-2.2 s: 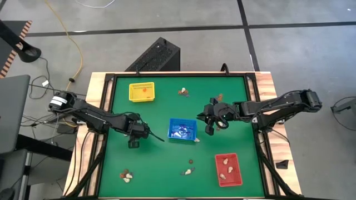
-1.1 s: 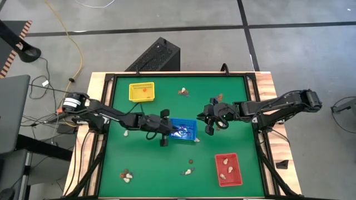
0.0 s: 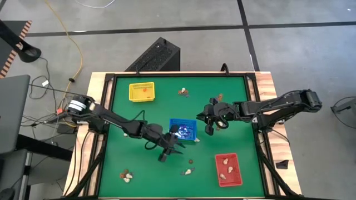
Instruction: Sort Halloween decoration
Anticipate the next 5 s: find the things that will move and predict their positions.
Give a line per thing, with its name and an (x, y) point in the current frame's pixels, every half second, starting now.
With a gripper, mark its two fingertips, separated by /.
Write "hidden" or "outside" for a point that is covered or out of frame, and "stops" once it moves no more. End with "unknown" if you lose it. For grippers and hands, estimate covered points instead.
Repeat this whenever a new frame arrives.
white ghost figurine: (196, 140) hidden hidden hidden hidden hidden hidden hidden (187, 149) (176, 152) hidden
robot's left gripper: (185, 147)/(184, 153) (199, 146)/(197, 151) (205, 141)/(203, 145) (202, 140)/(200, 144) (200, 138)/(198, 142) (198, 138)/(196, 142) (197, 139)/(195, 143) (199, 142)/(198, 143) (213, 151)/(213, 151) (193, 145)/(192, 146) (173, 151)/(171, 153)
robot's right gripper: (196, 119)/(197, 116) (199, 121)/(200, 119) (207, 118)/(208, 115) (208, 117)/(209, 114) (209, 115)/(210, 113) (210, 115)/(211, 113) (213, 115)/(214, 113) (214, 115)/(215, 113) (216, 107)/(218, 105) (217, 108)/(218, 106) (216, 112)/(218, 110)

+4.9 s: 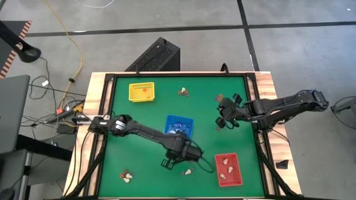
white ghost figurine: hidden hidden hidden hidden hidden hidden (227, 166) (223, 163) (219, 162) stops
robot's left gripper: (174, 150)/(173, 153) (178, 151)/(177, 156) (178, 149)/(177, 155) (178, 150)/(177, 156) (177, 151)/(177, 154) (207, 159)/(206, 162) (228, 164)/(227, 168) (228, 160)/(225, 167) (205, 151)/(202, 158) (194, 146)/(192, 149) (169, 128)/(168, 129)
robot's right gripper: (216, 109)/(218, 107) (219, 124)/(220, 122) (218, 127)/(219, 125) (218, 127)/(219, 124) (218, 127)/(219, 125) (218, 127)/(219, 125) (218, 127)/(219, 125) (217, 127)/(218, 125) (213, 125)/(214, 123) (210, 125)/(211, 123) (210, 128)/(211, 126)

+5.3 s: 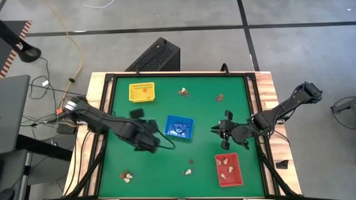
robot's left gripper: (147, 126)/(148, 128) (134, 127)/(136, 129) (137, 120)/(140, 125) (139, 122)/(141, 127) (140, 123)/(142, 128) (139, 123)/(141, 127) (141, 122)/(142, 125) (151, 99)/(153, 101) (144, 86)/(146, 87) (142, 84)/(147, 88) (162, 91)/(166, 96)
robot's right gripper: (211, 131)/(211, 128) (211, 129)/(211, 127) (211, 129)/(212, 126) (211, 129)/(212, 126) (211, 129)/(212, 126) (211, 129)/(212, 126) (211, 129)/(212, 126) (211, 129)/(212, 126) (211, 129)/(212, 126) (212, 129)/(212, 126) (211, 119)/(212, 117)

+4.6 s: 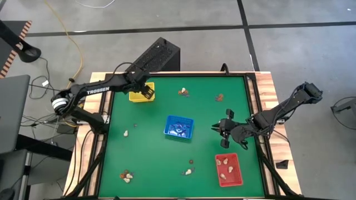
robot's left gripper: (142, 85)/(148, 89) (166, 96)/(169, 102) (168, 107)/(170, 114) (169, 111)/(171, 118) (169, 111)/(171, 118) (169, 111)/(171, 118) (161, 105)/(163, 111) (149, 103)/(152, 110) stops
robot's right gripper: (211, 129)/(212, 126) (210, 114)/(211, 112) (220, 98)/(224, 96) (218, 98)/(224, 97) (219, 97)/(223, 97) (213, 95)/(217, 94) (176, 95)/(179, 93) (145, 93)/(147, 90) (147, 93)/(151, 88) (186, 112)/(188, 105) (213, 128)/(216, 121)

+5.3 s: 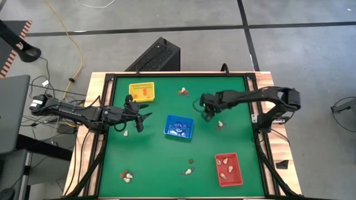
robot's right gripper: (210, 111)/(215, 106) (213, 105)/(218, 101) (214, 104)/(216, 102) (212, 106)/(213, 105) (200, 96)/(202, 95) (210, 91)/(214, 89) (212, 94)/(215, 92) (215, 94)/(218, 91) (214, 95)/(218, 93) (216, 96)/(218, 94) (214, 99)/(215, 98)

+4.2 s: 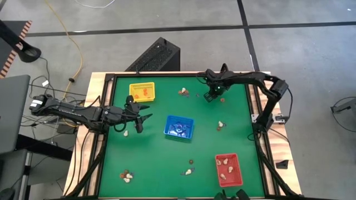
robot's left gripper: (150, 107)/(153, 114) (150, 107)/(153, 114) (150, 107)/(153, 114) (150, 107)/(153, 114) (150, 107)/(153, 114) (150, 107)/(153, 114) (161, 104)/(164, 111) (185, 92)/(187, 98) (185, 92)/(185, 97) stops
robot's right gripper: (214, 96)/(217, 94) (216, 96)/(217, 95) (210, 103)/(211, 102) (184, 122)/(185, 121) (180, 125)/(181, 124) (184, 127)/(186, 121) (199, 122)/(201, 116) (205, 121)/(206, 115) (207, 128)/(207, 121) (207, 131)/(208, 125) (206, 126)/(208, 120)

